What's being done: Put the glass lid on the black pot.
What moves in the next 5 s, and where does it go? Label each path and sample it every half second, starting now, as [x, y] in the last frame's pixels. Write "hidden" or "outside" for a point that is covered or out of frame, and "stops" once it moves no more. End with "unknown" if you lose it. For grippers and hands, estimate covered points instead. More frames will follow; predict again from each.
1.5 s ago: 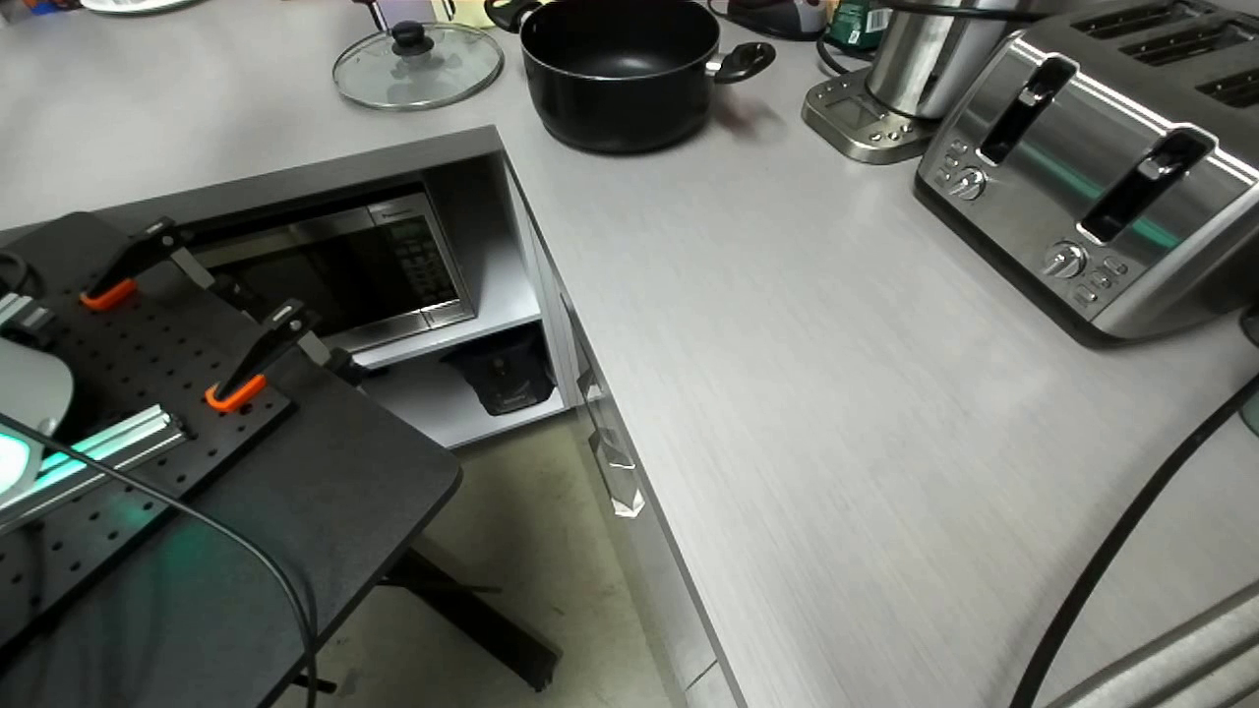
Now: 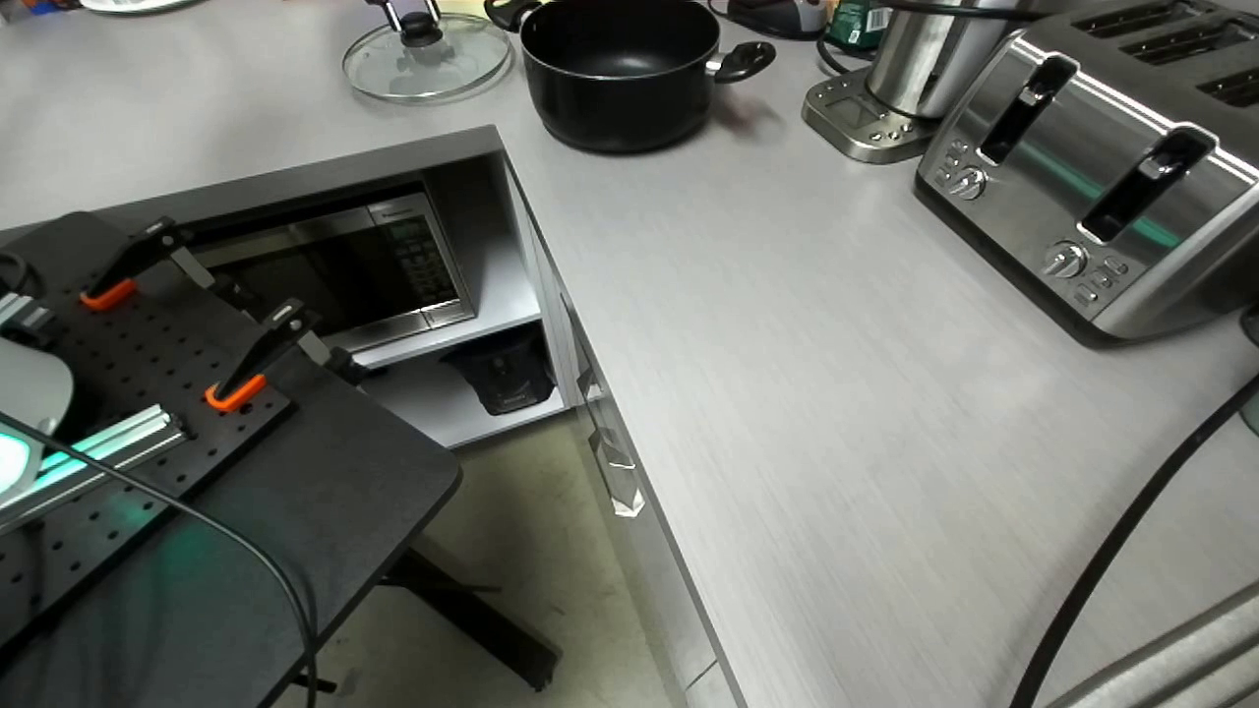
glass lid with black knob: [427, 57] [399, 16] hidden hidden hidden hidden hidden hidden [600, 0] [614, 3] [621, 11]

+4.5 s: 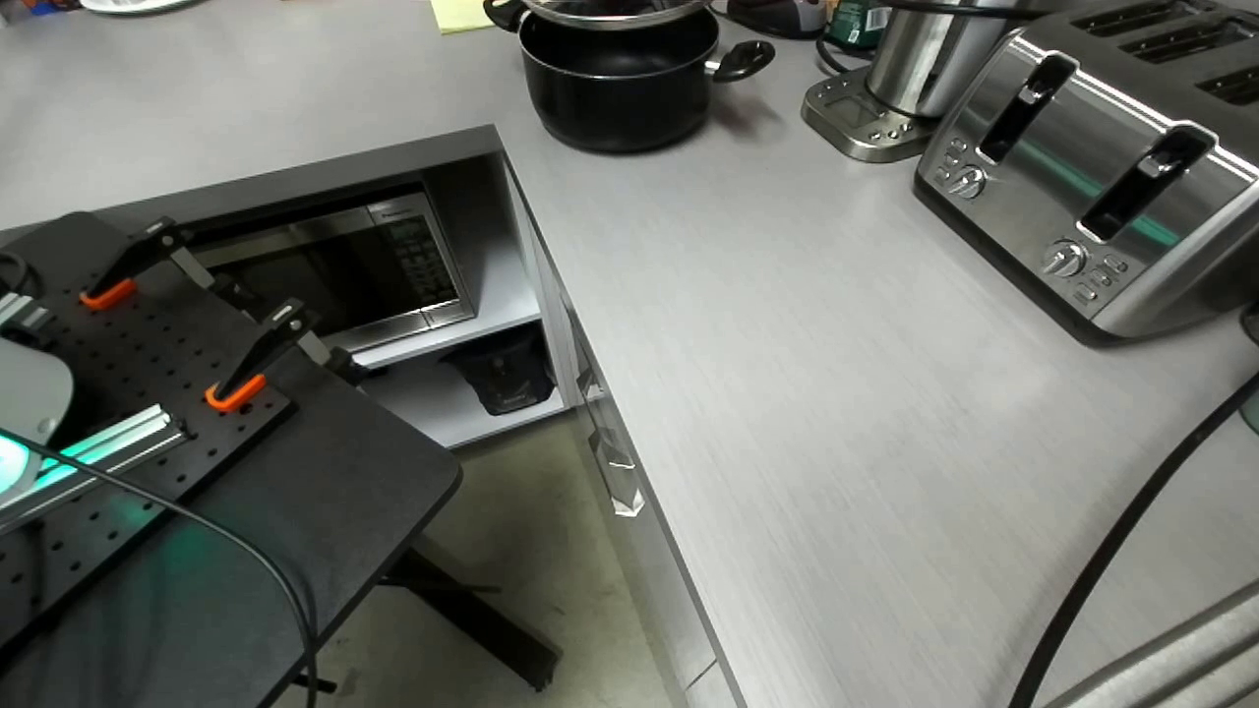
glass lid with black knob: [614, 2] [621, 10] [617, 16] [617, 19] [618, 22] [618, 25] stops

